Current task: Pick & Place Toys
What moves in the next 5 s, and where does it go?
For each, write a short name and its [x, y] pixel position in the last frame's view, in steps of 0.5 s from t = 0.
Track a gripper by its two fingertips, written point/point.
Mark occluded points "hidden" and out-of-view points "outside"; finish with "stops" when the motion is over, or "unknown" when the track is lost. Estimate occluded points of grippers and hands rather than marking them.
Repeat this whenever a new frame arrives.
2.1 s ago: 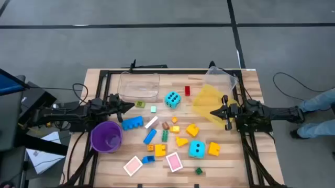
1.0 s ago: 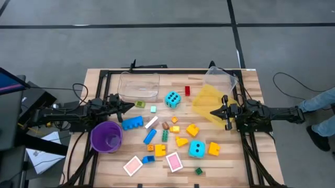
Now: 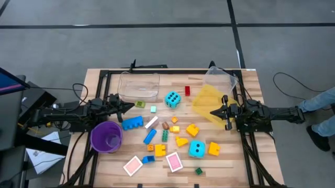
robot's left gripper: [135, 104]/[135, 104] [134, 103]/[135, 103] [131, 97]/[131, 97] [122, 87]/[122, 87] [119, 85]/[119, 85] [113, 78]/[111, 80] [104, 58]/[100, 69] [102, 55]/[97, 68] [101, 55]/[98, 68] [99, 55]/[96, 69] [104, 58]/[101, 73]
robot's right gripper: [210, 113]/[210, 113] [210, 113]/[210, 113] [210, 113]/[210, 113] [221, 101]/[221, 101] [251, 82]/[251, 82] [252, 80]/[249, 77] [240, 80]/[232, 72] [235, 81]/[228, 68] [224, 99]/[217, 83] [203, 136]/[206, 120] [193, 159]/[196, 142]

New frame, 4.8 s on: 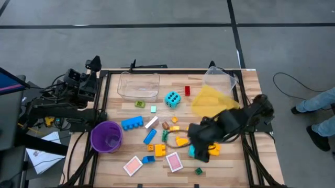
robot's left gripper: [100, 56]/[97, 72] [107, 59]/[104, 74] [110, 60]/[108, 75] [111, 61]/[109, 76] [112, 61]/[109, 75] [113, 60]/[109, 73] [115, 60]/[113, 71] [115, 59]/[113, 69] stops
robot's right gripper: [195, 153]/[199, 136] [194, 163]/[196, 145] [192, 161]/[198, 145] [190, 152]/[204, 145] [191, 149]/[208, 151] stops

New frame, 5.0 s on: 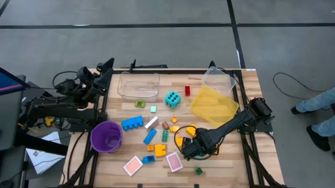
large turquoise die: [197, 149] [198, 149] [198, 149] [198, 149] [198, 148] [200, 145] [194, 124] [182, 101] [177, 99] [174, 98] [174, 97]
robot's left gripper: [114, 58]/[113, 68] [114, 58]/[113, 68] [114, 58]/[113, 68] [114, 58]/[113, 68] [114, 58]/[113, 68] [115, 59]/[113, 70] [127, 67]/[126, 79] [157, 77]/[160, 94] [172, 87]/[171, 108] [174, 89]/[173, 110] [173, 85]/[174, 106]
robot's right gripper: [190, 147]/[205, 150] [190, 147]/[205, 150] [190, 149]/[205, 152] [190, 148]/[204, 151] [189, 147]/[202, 150] [191, 147]/[203, 149] [190, 122]/[200, 126] [180, 102]/[187, 104] [176, 100]/[180, 101] stops

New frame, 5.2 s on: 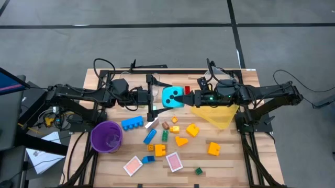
large turquoise die: [173, 97] [172, 97] [172, 98] [172, 98] [173, 98] [164, 86] [148, 77] [145, 81] [144, 81] [135, 84] [133, 88]
robot's left gripper: [173, 85]/[174, 105] [173, 85]/[174, 106] [173, 85]/[174, 106] [173, 87]/[174, 106] [173, 86]/[173, 105] [162, 78]/[166, 94] [145, 70]/[152, 82] [142, 75]/[150, 84] [140, 77]/[150, 81] [132, 81]/[143, 83] [126, 85]/[138, 87]
robot's right gripper: [175, 100]/[177, 101] [175, 101]/[176, 101] [176, 104]/[175, 103] [176, 104]/[175, 104] [175, 104]/[175, 103] [177, 108]/[178, 106] [180, 111]/[185, 109] [187, 118]/[195, 114] [192, 114]/[201, 111] [194, 112]/[203, 110] [194, 111]/[203, 108]

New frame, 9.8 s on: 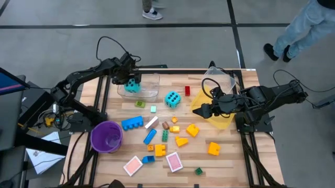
large turquoise die: [132, 85] [139, 78] [140, 79] [139, 83] [139, 87] [138, 87] [137, 86] [136, 83] [138, 83] [139, 86] [136, 83]
robot's left gripper: [128, 84]/[139, 83] [135, 76]/[145, 76] [136, 71]/[145, 76] [133, 86]/[143, 84] [134, 86]/[145, 84] [135, 86]/[145, 85] [133, 85]/[143, 83] [133, 82]/[143, 80] [133, 84]/[143, 83] [135, 84]/[145, 82] [130, 80]/[141, 82]

